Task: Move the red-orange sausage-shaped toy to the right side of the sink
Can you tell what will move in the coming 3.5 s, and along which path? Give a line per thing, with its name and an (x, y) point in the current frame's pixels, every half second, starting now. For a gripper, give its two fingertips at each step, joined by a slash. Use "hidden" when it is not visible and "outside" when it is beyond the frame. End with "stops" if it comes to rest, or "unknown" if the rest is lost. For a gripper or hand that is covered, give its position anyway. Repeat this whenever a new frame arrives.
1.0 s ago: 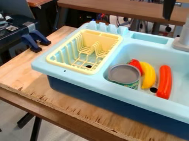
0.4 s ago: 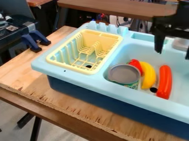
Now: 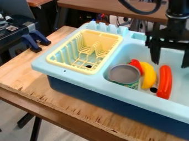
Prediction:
red-orange toy sausage: (165, 82) (165, 82) (165, 82) (165, 82) (170, 83) (184, 88) (188, 89) (188, 89)
black robot gripper: (157, 64)/(183, 68) (156, 76)/(182, 81) (155, 84)/(180, 89) (156, 90)/(174, 92) (161, 89)/(177, 92) (175, 93)/(187, 97) (178, 91)/(188, 96) (179, 87)/(188, 92)

